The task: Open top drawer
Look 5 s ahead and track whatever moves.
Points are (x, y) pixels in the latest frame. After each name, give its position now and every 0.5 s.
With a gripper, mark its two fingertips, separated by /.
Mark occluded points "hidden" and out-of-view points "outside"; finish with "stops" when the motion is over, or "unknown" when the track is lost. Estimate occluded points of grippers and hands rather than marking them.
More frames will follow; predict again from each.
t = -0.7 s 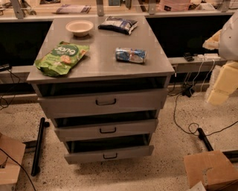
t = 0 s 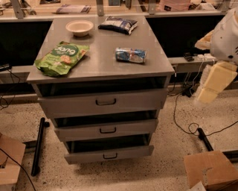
grey drawer with black handle: (103, 98) (103, 98) (103, 98) (103, 98) (103, 98) (103, 98) (103, 98) (103, 98) (103, 98) (103, 101) (103, 107)
robot gripper: (199, 106)/(195, 45) (183, 108)/(183, 54) (170, 111)/(174, 61) (160, 112)/(167, 68) (152, 117)/(159, 76) (146, 120)/(152, 83) (141, 119)/(148, 86) (137, 116)/(144, 85) (134, 112)/(141, 85) (135, 108)/(138, 92) (136, 112)/(135, 102)

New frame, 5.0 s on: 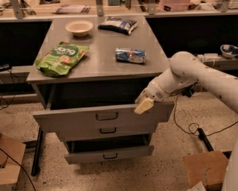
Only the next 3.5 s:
grey drawer with black handle: (103, 107) (103, 106) (103, 105) (103, 106) (103, 112) (104, 114) (104, 117) (104, 120)
robot gripper: (136, 112)/(135, 102) (137, 116)/(136, 101) (138, 120)/(136, 101) (139, 122)/(137, 104) (141, 122)/(138, 114) (141, 125)/(139, 117) (140, 132)/(138, 117) (139, 141)/(137, 117)

